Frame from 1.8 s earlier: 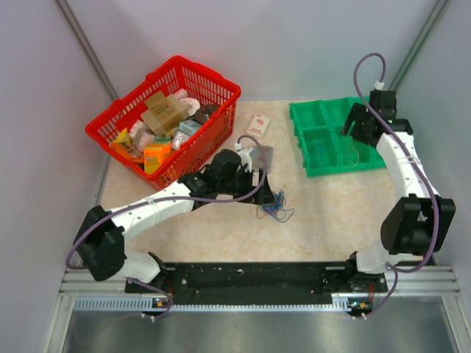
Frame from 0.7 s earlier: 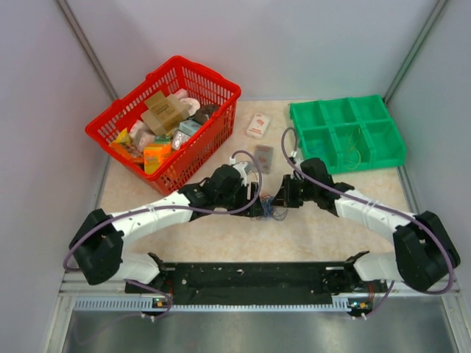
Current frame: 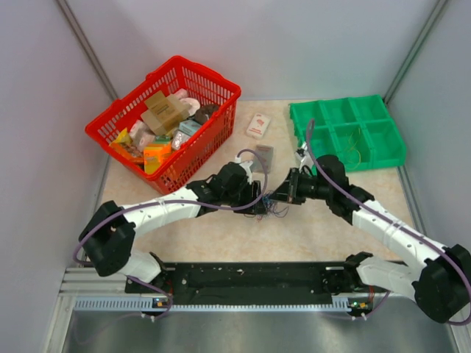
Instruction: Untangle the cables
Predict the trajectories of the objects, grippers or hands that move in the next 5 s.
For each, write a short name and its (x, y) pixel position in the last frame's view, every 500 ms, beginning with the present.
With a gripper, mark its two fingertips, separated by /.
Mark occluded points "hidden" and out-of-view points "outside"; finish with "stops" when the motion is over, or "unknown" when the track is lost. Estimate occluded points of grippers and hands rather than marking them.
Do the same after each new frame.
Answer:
tangled bundle of coloured cables: (266, 205) (248, 197) (241, 189) (241, 209) (238, 214) (238, 216) (237, 217) (237, 217) (236, 215) (233, 214) (231, 214)
thin blue cable: (268, 202) (270, 189) (294, 174) (314, 155) (316, 150) stops
thin dark purple cable: (271, 207) (249, 199) (240, 191) (239, 204) (234, 203) (235, 205) (235, 209) (235, 210) (239, 204) (293, 174) (349, 143)
robot's left gripper: (256, 211)/(266, 212) (231, 190)/(231, 190) (228, 190)/(228, 190) (219, 218)/(229, 218) (212, 209)/(226, 210) (215, 206)/(233, 207) (223, 208)/(241, 210) (223, 209)/(240, 211) (223, 212)/(235, 212) (220, 212)/(225, 212) (218, 211)/(223, 211)
robot's right gripper: (268, 197)/(268, 197) (306, 181)/(306, 181) (344, 166)/(344, 166) (360, 125)/(360, 125) (270, 174)/(278, 173) (253, 202)/(260, 205) (249, 203)/(252, 205) (247, 205)/(251, 208) (250, 197)/(250, 197) (294, 156)/(294, 156) (413, 112)/(413, 112)

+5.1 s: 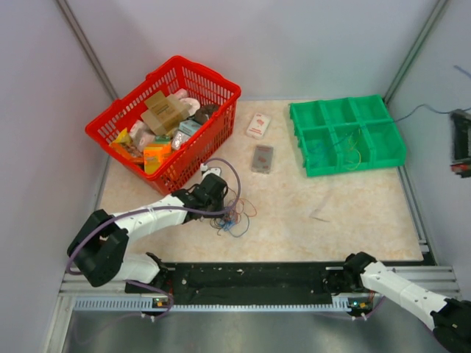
thin dark purple cable: (386, 129) (413, 147) (327, 156) (325, 192) (322, 226) (311, 231) (309, 232) (308, 235) (308, 235) (308, 235) (308, 231)
robot's left gripper: (217, 212)/(222, 212) (217, 211)/(219, 211) (215, 204)/(215, 204) (214, 205)/(215, 205) (215, 204)/(215, 204) (216, 204)/(217, 204) (217, 205)/(218, 205) (218, 206)/(219, 206) stops
robot's right gripper: (456, 107)/(457, 107) (406, 109)/(406, 109) (367, 142)/(367, 142) (333, 160)/(334, 160) (316, 207)/(317, 207) (308, 206)/(317, 209) (295, 206)/(311, 212) (287, 215)/(303, 217) (289, 218)/(305, 218) (286, 210)/(305, 215) (284, 218)/(296, 222)

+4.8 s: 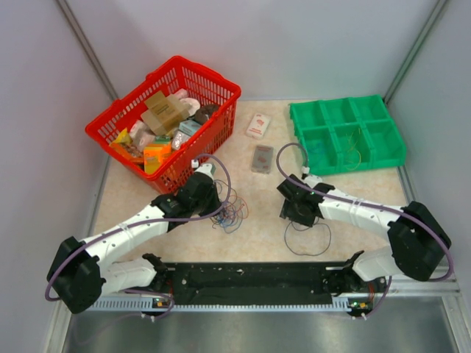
tangled bundle of coloured cables: (229, 210) (229, 210) (230, 211) (233, 213) (236, 215) (237, 217) (237, 217) (237, 217) (237, 217) (239, 218) (241, 219)
thin dark purple cable: (308, 235) (309, 223) (322, 197) (340, 171) (326, 182) (299, 196) (300, 204) (299, 208) (294, 204) (324, 181) (357, 158)
robot's left gripper: (221, 207)/(221, 207) (221, 207)/(222, 207) (222, 207)/(222, 207) (226, 209)/(227, 209) (229, 212)/(230, 212) stops
robot's right gripper: (286, 216)/(300, 221) (288, 219)/(289, 219) (323, 169)/(323, 169) (363, 109)/(363, 110) (310, 160)/(311, 160) (284, 179)/(284, 179) (282, 196)/(290, 197) (273, 198)/(282, 198) (272, 197)/(273, 197) (281, 165)/(281, 165) (373, 87)/(373, 87)

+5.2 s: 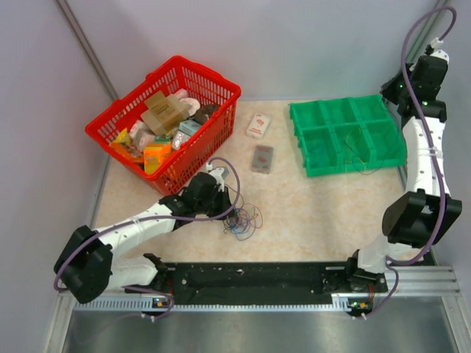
thin dark purple cable: (372, 146) (393, 117) (415, 95) (413, 101) (410, 104) (419, 109) (414, 108) (416, 111) (414, 114) (405, 124) (393, 140)
robot's right gripper: (383, 86)/(384, 87) (419, 18)/(419, 19) outside (440, 18)/(441, 18) outside outside (462, 1)/(462, 1) outside outside (446, 26)/(447, 26) (391, 94)/(391, 94)

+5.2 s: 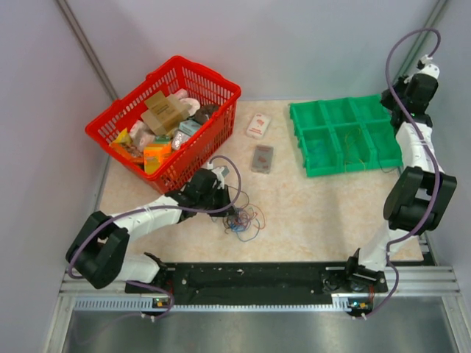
thin dark purple cable: (388, 147) (390, 137) (393, 136) (394, 135) (394, 136) (396, 137) (395, 133) (392, 127) (388, 129) (387, 132) (386, 134)
robot's right gripper: (385, 93)/(385, 93) (390, 47)/(390, 47) (387, 45)/(387, 45) (408, 35)/(408, 35) (427, 62)/(427, 62) (435, 78)/(435, 78) (424, 44)/(424, 44) (426, 26)/(427, 26) (388, 70)/(388, 70) (376, 51)/(376, 51) (383, 67)/(383, 67)

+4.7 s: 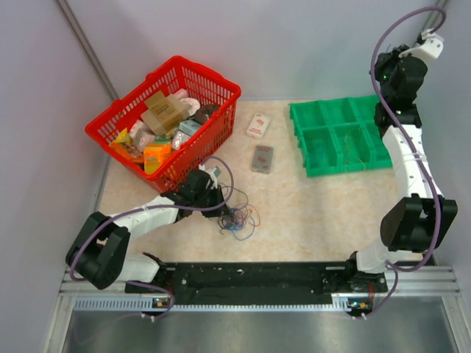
thin dark purple cable: (386, 131) (386, 137) (386, 143) (384, 150) (383, 150) (383, 153) (383, 153) (385, 156) stops
robot's right gripper: (382, 55)/(382, 55) (373, 83)/(374, 83) (371, 103)/(371, 103) (386, 121)/(386, 121) (378, 109)/(378, 109) (377, 138)/(377, 138) (375, 130)/(393, 141) (398, 161)/(410, 170) (392, 173)/(398, 178) (394, 176)/(395, 176) (403, 157)/(404, 158)

